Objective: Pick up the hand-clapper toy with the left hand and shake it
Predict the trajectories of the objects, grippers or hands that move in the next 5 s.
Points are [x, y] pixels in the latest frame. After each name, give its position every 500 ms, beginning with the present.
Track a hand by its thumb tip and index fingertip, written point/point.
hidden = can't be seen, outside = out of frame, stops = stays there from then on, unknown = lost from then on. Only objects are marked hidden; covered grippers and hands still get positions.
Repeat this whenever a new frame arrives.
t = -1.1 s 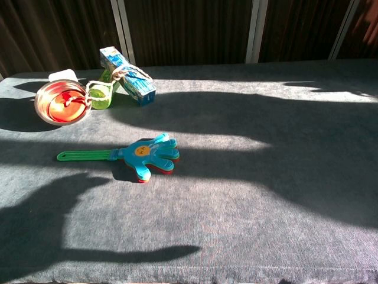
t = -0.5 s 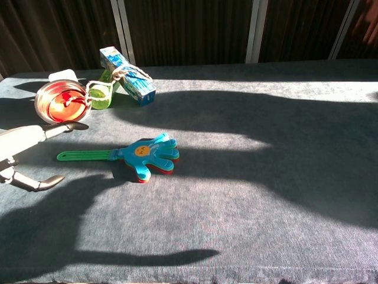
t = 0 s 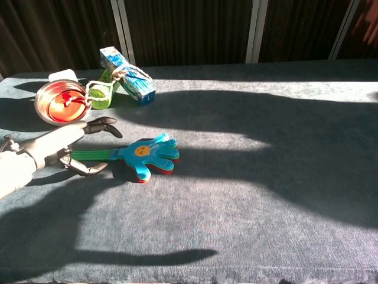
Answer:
blue hand-clapper toy with green handle: [131, 156] [131, 156] [131, 156] [129, 154] [127, 151] [131, 143] [113, 85] [67, 36] [89, 66] [60, 50] [54, 49]
left robot hand: [108, 164]/[122, 137] [111, 160]/[119, 149] [112, 161]/[118, 149] [110, 161]/[115, 150] [107, 158]/[113, 146] [108, 150]/[115, 138] [93, 106]/[98, 99] [57, 61]/[63, 60] [66, 88]/[75, 79] [41, 61]/[51, 51] [41, 54]/[51, 45]

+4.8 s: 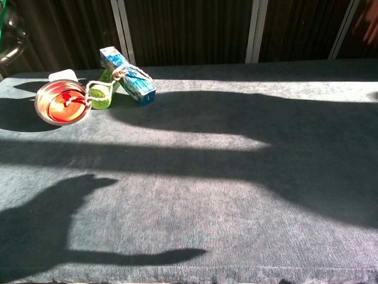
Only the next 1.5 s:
blue hand-clapper toy with green handle: [2, 7] [132, 113] [133, 147] [135, 164]
left robot hand: [0, 7]/[10, 3] [102, 124]/[112, 109] [109, 149]/[119, 137] [99, 154]/[120, 111]

